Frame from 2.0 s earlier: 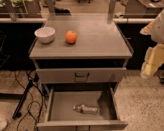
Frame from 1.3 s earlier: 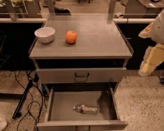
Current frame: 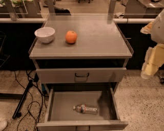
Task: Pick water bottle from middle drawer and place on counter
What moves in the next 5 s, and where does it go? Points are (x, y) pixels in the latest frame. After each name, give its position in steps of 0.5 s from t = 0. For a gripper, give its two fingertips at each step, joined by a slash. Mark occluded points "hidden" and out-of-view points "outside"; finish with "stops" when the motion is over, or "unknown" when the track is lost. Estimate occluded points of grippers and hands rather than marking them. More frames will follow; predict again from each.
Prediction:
robot gripper with yellow fingers: (145, 77)/(141, 31) (137, 85)/(134, 40) (125, 98)/(124, 54) (115, 108)/(115, 66) (112, 109)/(113, 68) (107, 111)/(110, 75) (106, 113)/(108, 77) (100, 114)/(104, 81) (98, 114)/(103, 82) (94, 115)/(100, 86) (91, 115)/(98, 89)

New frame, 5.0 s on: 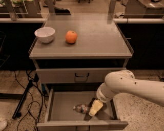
robot gripper with yellow fingers: (91, 115)/(98, 89) (90, 115)/(97, 91) (88, 115)/(96, 93) (87, 115)/(95, 95) (88, 115)/(96, 96) (88, 116)/(95, 97) (85, 117)/(93, 97) (83, 117)/(91, 98) (82, 118)/(90, 99) (83, 117)/(91, 100) (84, 115)/(90, 101)

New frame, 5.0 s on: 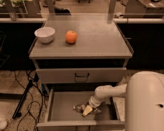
clear plastic water bottle: (86, 109) (86, 108) (86, 107) (87, 107) (88, 107) (91, 107) (94, 105) (98, 103) (102, 101) (106, 96) (111, 88)
robot gripper with yellow fingers: (84, 115)/(90, 101) (85, 113)/(89, 103) (86, 111)/(89, 104) (86, 111)/(89, 104) (88, 112)/(91, 104) (90, 111)/(93, 103) (93, 110)/(96, 102) (97, 108)/(101, 100) (101, 106)/(104, 97) (105, 102)/(108, 92) (109, 94)/(113, 83)

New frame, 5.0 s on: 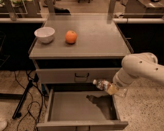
clear plastic water bottle: (111, 88) (112, 85) (116, 79) (122, 72) (124, 68) (126, 62) (127, 50) (127, 47) (123, 41) (117, 38) (112, 42)
robot gripper with yellow fingers: (109, 94)/(113, 83) (111, 91)/(115, 80) (115, 86)/(119, 74) (120, 78)/(124, 66) (122, 75)/(127, 62) (123, 69)/(128, 57) (124, 57)/(129, 44) (124, 54)/(129, 42) (120, 47)/(125, 35) (115, 45)/(119, 33) (110, 48)/(114, 37)

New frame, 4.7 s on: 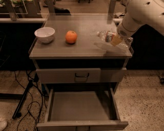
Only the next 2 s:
clear plastic water bottle: (116, 39) (110, 43) (109, 44) stops
robot gripper with yellow fingers: (113, 45)/(118, 34) (109, 49)/(113, 38) (107, 50)/(111, 39) (107, 51)/(111, 39) (107, 51)/(112, 38)

